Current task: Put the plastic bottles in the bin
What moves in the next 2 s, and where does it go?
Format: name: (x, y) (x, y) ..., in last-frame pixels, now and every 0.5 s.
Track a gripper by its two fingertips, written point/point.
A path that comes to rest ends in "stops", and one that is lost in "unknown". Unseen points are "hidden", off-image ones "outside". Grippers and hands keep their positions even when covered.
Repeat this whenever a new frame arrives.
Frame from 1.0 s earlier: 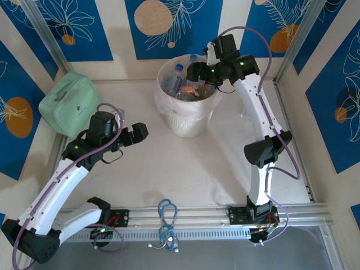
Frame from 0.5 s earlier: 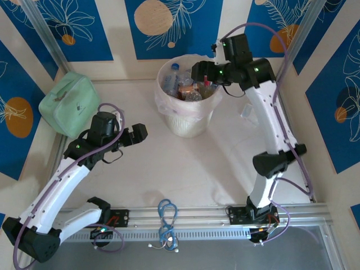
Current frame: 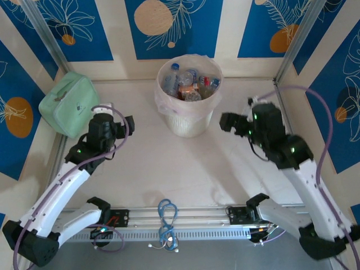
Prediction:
robot's left gripper: (104, 120)/(127, 116) (102, 132)/(123, 131) (101, 128)/(121, 127) (102, 127)/(122, 125) (103, 126)/(123, 126)
robot's right gripper: (228, 113)/(250, 118) (244, 141)/(265, 149) (242, 132)/(261, 138) (233, 125)/(251, 128) (232, 125)/(250, 127)

